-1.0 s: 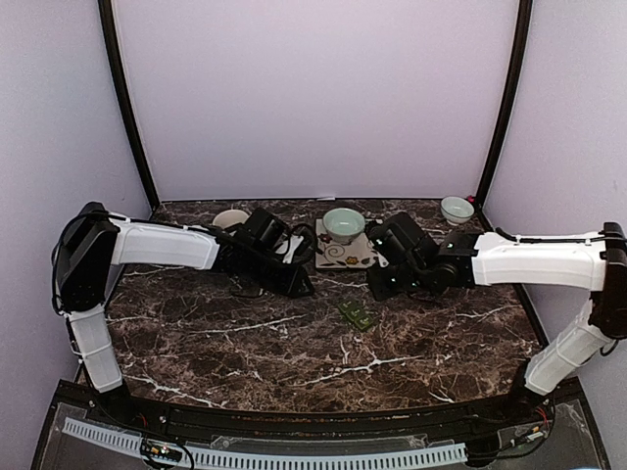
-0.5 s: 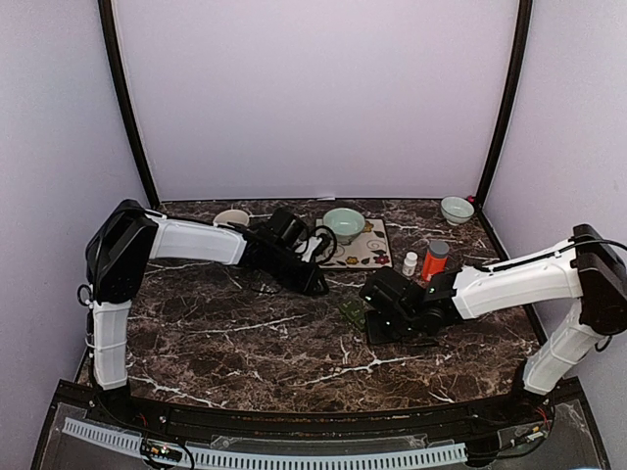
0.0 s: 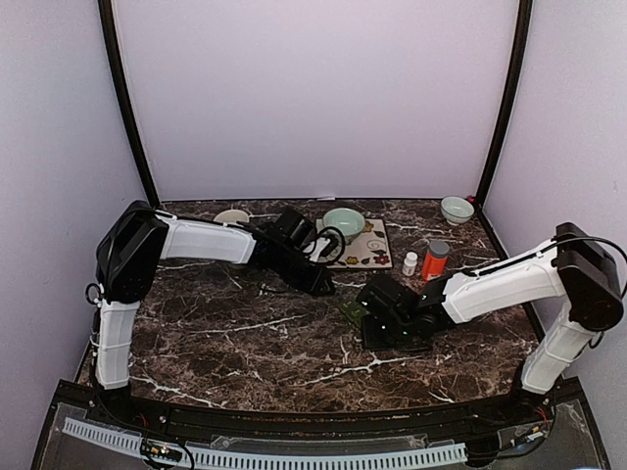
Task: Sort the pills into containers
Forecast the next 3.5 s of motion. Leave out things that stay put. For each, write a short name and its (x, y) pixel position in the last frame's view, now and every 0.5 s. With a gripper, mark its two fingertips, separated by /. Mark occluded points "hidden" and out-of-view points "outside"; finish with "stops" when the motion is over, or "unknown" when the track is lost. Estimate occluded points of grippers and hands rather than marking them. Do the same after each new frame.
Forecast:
green pill organizer: (357, 314) (354, 313) (350, 307) (347, 300) stops
robot's left gripper: (326, 291)/(334, 293) (329, 297)/(336, 300) (326, 298)/(333, 301) (319, 302)/(327, 304) (315, 298)/(324, 301) (300, 274)/(315, 278) (223, 206)/(259, 212) (180, 210)/(221, 212)
robot's right gripper: (369, 336)/(369, 336) (371, 326)/(372, 326) (371, 316)/(372, 316) (367, 305)/(368, 305) (368, 304)/(370, 304) (378, 286)/(391, 286) (433, 217)/(473, 227) (465, 220)/(504, 236)

